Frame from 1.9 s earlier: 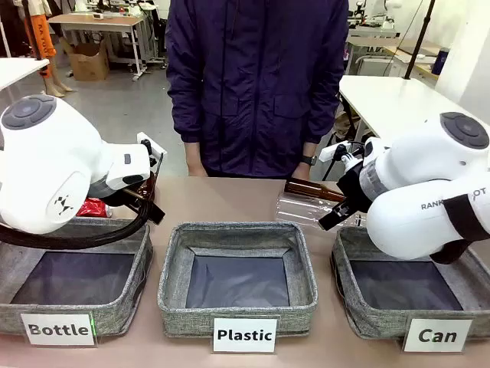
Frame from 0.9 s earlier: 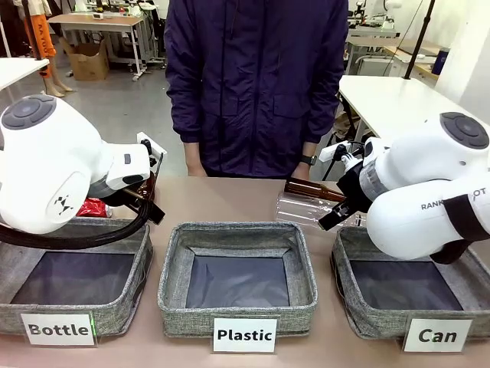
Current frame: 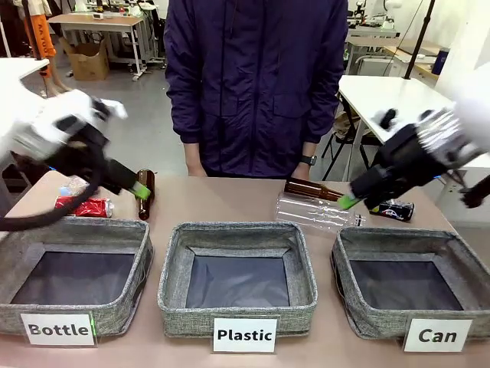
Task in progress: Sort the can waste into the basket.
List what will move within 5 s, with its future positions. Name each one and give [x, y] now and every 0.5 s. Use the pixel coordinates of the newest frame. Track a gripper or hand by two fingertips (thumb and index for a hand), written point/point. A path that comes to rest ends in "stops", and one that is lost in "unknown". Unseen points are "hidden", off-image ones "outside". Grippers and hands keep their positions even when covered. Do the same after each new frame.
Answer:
brown glass bottle: [145, 192] [145, 192] [145, 192] [145, 192] [145, 192] [144, 193] [143, 194] [190, 158] [225, 110] [178, 138] [101, 223]
left gripper: [147, 195]/[145, 191] [48, 163]/[40, 176] outside outside outside outside [21, 163]/[16, 147] [26, 162]/[22, 147] outside outside outside
right gripper: [340, 202]/[343, 205] [423, 166]/[433, 188] outside outside outside outside outside outside outside outside outside
hand on the left: [207, 181]/[199, 190] [207, 181]/[199, 190] [207, 181]/[199, 190] [206, 181]/[199, 190] [207, 178]/[200, 187] [202, 169]/[198, 177] [168, 188]/[154, 194] [193, 150]/[195, 166] [217, 101]/[243, 111] [180, 131]/[183, 141] [116, 213]/[88, 230]

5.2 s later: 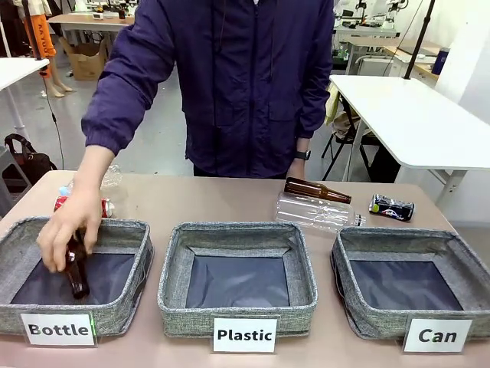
large clear plastic bottle: [318, 213] [318, 213] [318, 213] [318, 213] [318, 213] [318, 213] [318, 213] [318, 213] [305, 198] [290, 167] [277, 158]
left gripper: outside outside outside outside [21, 158]/[26, 135] [45, 182]/[56, 155] [60, 198]/[71, 171] [63, 201]/[75, 175] [72, 206]/[82, 181] [79, 211]/[88, 188] [80, 213]/[88, 191]
hand on the left: [89, 251]/[60, 269] [95, 243]/[58, 258] [179, 166]/[168, 176] [191, 172]/[185, 181] [187, 181]/[181, 190] [186, 177]/[179, 187] [201, 179]/[193, 188] [203, 179]/[195, 189] [200, 179]/[193, 189] stops
hand on the right: [286, 178]/[291, 188] [284, 177]/[289, 187] [279, 179]/[284, 189] [279, 177]/[284, 186] [281, 179]/[286, 188] [281, 178]/[286, 188] [277, 177]/[284, 183] [307, 181]/[313, 192] [300, 179]/[316, 195] [289, 151]/[294, 176] [279, 139]/[278, 163]

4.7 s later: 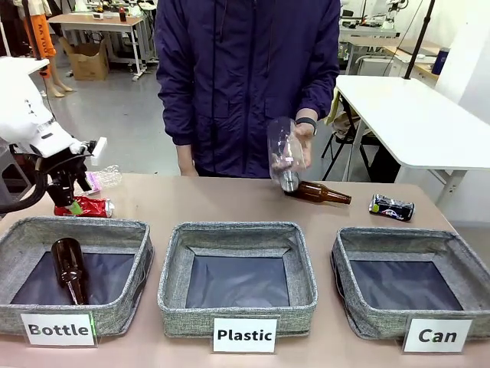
large clear plastic bottle: [286, 153] [272, 160] [258, 167] [238, 231] [233, 274] [237, 276] stops
crushed red can: [83, 208] [83, 208] [83, 208] [83, 207] [82, 205] [60, 175] hidden hidden hidden [65, 156] [204, 164]
left gripper: [80, 212]/[89, 189] [80, 214]/[88, 192] [80, 216]/[86, 194] [80, 216]/[85, 196] [80, 215]/[83, 196] [60, 187]/[62, 167] outside outside outside [76, 169]/[64, 146] [218, 182]/[207, 158]
hand on the left: [198, 179]/[191, 189] [198, 178]/[191, 188] [199, 178]/[192, 188] [198, 177]/[190, 187] [196, 177]/[188, 187] [194, 178]/[187, 188] [192, 179]/[185, 189] [189, 178]/[182, 188] [185, 178]/[178, 188] [181, 178]/[175, 188] [191, 178]/[183, 187]
hand on the right: [286, 136]/[280, 166] [274, 141]/[276, 161] [261, 146]/[272, 156] [237, 207]/[251, 218] [226, 255]/[240, 269] [241, 203]/[246, 219] [266, 172]/[269, 184] [277, 178]/[283, 187] [278, 179]/[283, 188] [279, 181]/[284, 190] outside

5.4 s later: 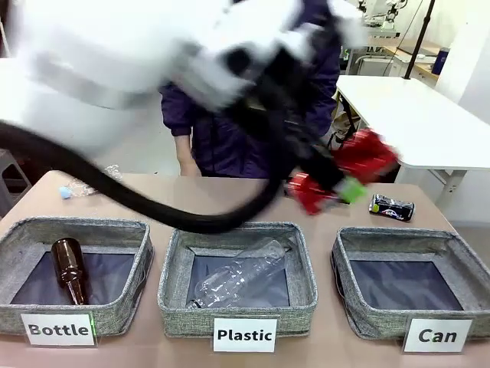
crushed red can: [342, 172] [420, 217] [431, 230] [443, 243] [425, 281] [431, 299] stops
small plastic bottle with blue cap: [92, 182] [92, 182] hidden hidden [250, 113] [247, 105] [249, 120] [251, 140] [227, 201] [196, 271] [198, 271]
left gripper: [360, 195]/[350, 170] [428, 239]/[423, 214] [441, 252]/[435, 227] [454, 266]/[446, 240] [450, 270]/[443, 245] [441, 265]/[435, 242] [355, 213]/[347, 194] [249, 151]/[240, 135] [147, 156]/[134, 160] [45, 179]/[29, 206] [47, 175]/[32, 205]
right gripper: outside outside outside outside outside outside outside outside outside [430, 162]/[417, 199] [420, 165]/[414, 203]
hand on the left: [201, 178]/[193, 187] outside outside [227, 130]/[237, 143] [235, 111]/[251, 130] [234, 107]/[257, 120] [237, 116]/[255, 132] [242, 126]/[251, 151] [230, 168]/[230, 193] [215, 218]/[205, 241] [213, 149]/[214, 156]

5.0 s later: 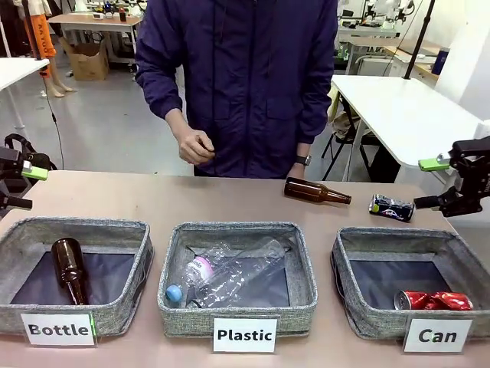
brown glass bottle: [315, 192] [315, 192] [315, 192] [315, 192] [315, 192] [315, 192] [314, 188] [312, 180] [266, 122] [254, 117] [240, 131]
right gripper: [420, 165]/[414, 203] [415, 167]/[411, 203] [411, 168]/[408, 204] [410, 174]/[409, 200] [412, 186]/[414, 190] [414, 198]/[420, 179] [423, 197]/[428, 179] [440, 198]/[443, 181] [439, 202]/[441, 183] [419, 201]/[421, 180] [400, 205]/[401, 185]
hand on the left: [213, 149]/[214, 156] [202, 160]/[200, 168] [191, 171]/[186, 180] [187, 178]/[180, 188] [194, 178]/[187, 188] [201, 179]/[194, 189] [200, 179]/[193, 189] [199, 179]/[192, 189] [201, 179]/[194, 189] [217, 147]/[215, 160] [236, 127]/[234, 155]
hand on the right: [287, 181]/[292, 191] [284, 180]/[288, 190] [280, 180]/[285, 189] [284, 179]/[292, 189] [299, 179]/[313, 189] [315, 179]/[335, 189] [299, 183]/[326, 195] [294, 172]/[319, 184] [268, 108]/[250, 127] [263, 106]/[239, 123] [255, 122]/[240, 148]

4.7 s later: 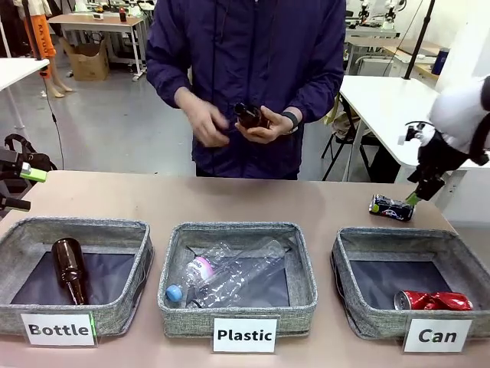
brown glass bottle: [251, 117] [232, 140] [178, 198] [123, 256] [112, 267] stops
black can: [391, 208] [391, 208] [391, 208] [391, 208] [392, 203] [394, 197] [408, 178] [433, 220] [443, 250] [403, 274] [398, 260]
right gripper: [408, 202]/[410, 180] [394, 207]/[395, 189] [393, 210]/[394, 192] [391, 213]/[394, 196] [391, 210]/[394, 193] [391, 204]/[395, 188] [403, 186]/[409, 169] [431, 230]/[431, 210] [444, 262]/[440, 240] [452, 263]/[426, 240] [429, 234]/[412, 222]
hand on the left: [227, 126]/[228, 142] [242, 127]/[238, 163] [190, 187]/[174, 212] [138, 246]/[109, 260] [151, 226]/[130, 237] [182, 186]/[172, 196] [182, 178]/[176, 188] [180, 179]/[174, 189] [185, 177]/[178, 187] [200, 179]/[193, 189] [204, 179]/[196, 189]
hand on the right: [263, 107]/[237, 125] [250, 132]/[241, 163] [267, 153]/[265, 175] [285, 175]/[288, 187] [282, 180]/[287, 190] [273, 180]/[279, 190] [275, 180]/[281, 190] [276, 179]/[282, 189] [279, 179]/[285, 189] [288, 179]/[293, 189] [290, 181]/[295, 191]

